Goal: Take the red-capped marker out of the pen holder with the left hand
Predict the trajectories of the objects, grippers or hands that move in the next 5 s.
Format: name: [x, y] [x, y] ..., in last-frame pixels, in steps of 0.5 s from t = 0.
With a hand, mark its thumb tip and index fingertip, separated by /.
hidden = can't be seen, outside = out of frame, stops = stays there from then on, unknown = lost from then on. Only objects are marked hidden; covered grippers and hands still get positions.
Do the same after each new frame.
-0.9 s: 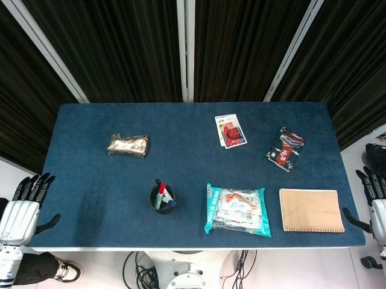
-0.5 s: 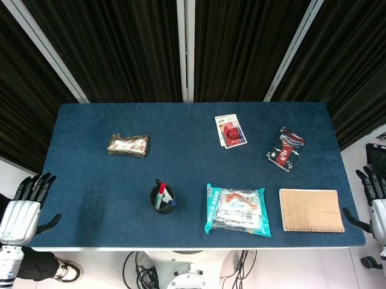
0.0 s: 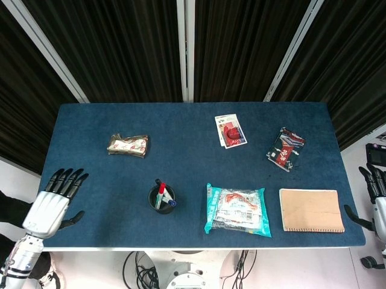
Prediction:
black-capped white marker: [165, 191] [165, 191] [165, 191] [165, 191] [165, 191] [165, 191] [164, 192] [149, 183] [129, 167] [116, 168] [132, 181]
left robot hand: [83, 212]/[88, 175] [123, 210]/[136, 177] [153, 205]/[167, 179] [154, 200]/[170, 177] [156, 192]/[165, 177] [157, 189]/[161, 181] [156, 190]/[160, 183] [146, 188]/[151, 181] [125, 178]/[129, 171] [112, 178]/[116, 172] [112, 182]/[116, 158]

